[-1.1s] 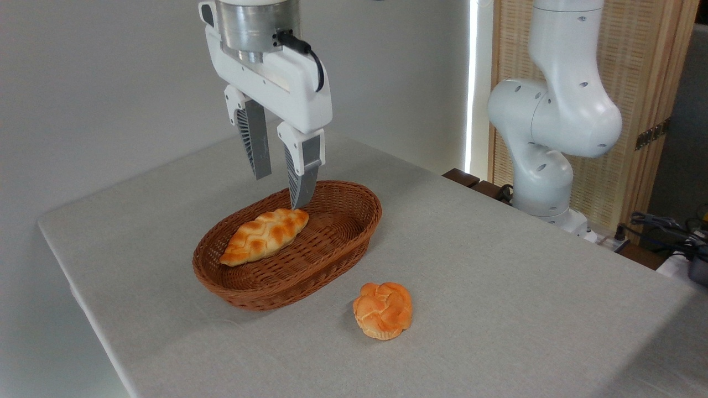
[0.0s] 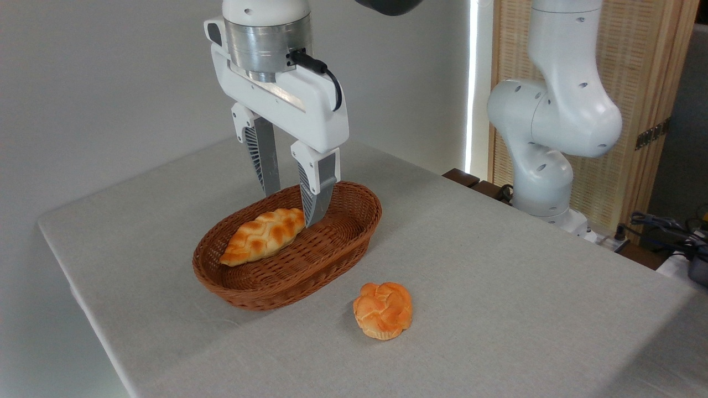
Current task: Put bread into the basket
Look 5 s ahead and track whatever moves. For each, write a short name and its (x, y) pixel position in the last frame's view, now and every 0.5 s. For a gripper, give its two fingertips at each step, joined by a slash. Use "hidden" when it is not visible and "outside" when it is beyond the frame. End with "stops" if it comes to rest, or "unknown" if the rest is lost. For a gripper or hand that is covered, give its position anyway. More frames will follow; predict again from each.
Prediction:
robot gripper: (273, 193)/(312, 224) (273, 205)/(312, 238) (276, 212)/(314, 247) (281, 214)/(319, 249) (284, 210)/(322, 245) (285, 206)/(323, 241) (285, 203)/(324, 239) (313, 227)/(348, 262) (356, 277)/(385, 313) (363, 286)/(388, 318) (369, 294)/(390, 321)

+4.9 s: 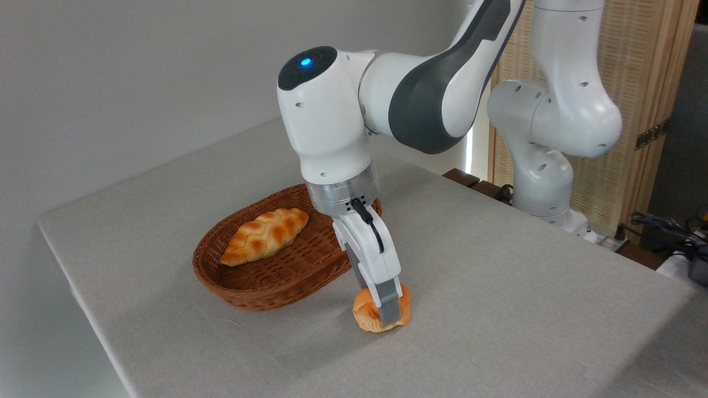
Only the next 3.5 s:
round knotted bread roll: (382, 306) (381, 305) (373, 298) (338, 270) (302, 242) (285, 230) (287, 246) (286, 248)
robot gripper: (368, 293)/(391, 322) (373, 298)/(388, 318) (369, 296)/(379, 309) (334, 270)/(342, 281) (300, 243)/(306, 253) (274, 223)/(284, 241) (246, 192)/(263, 225) (267, 194)/(302, 225)

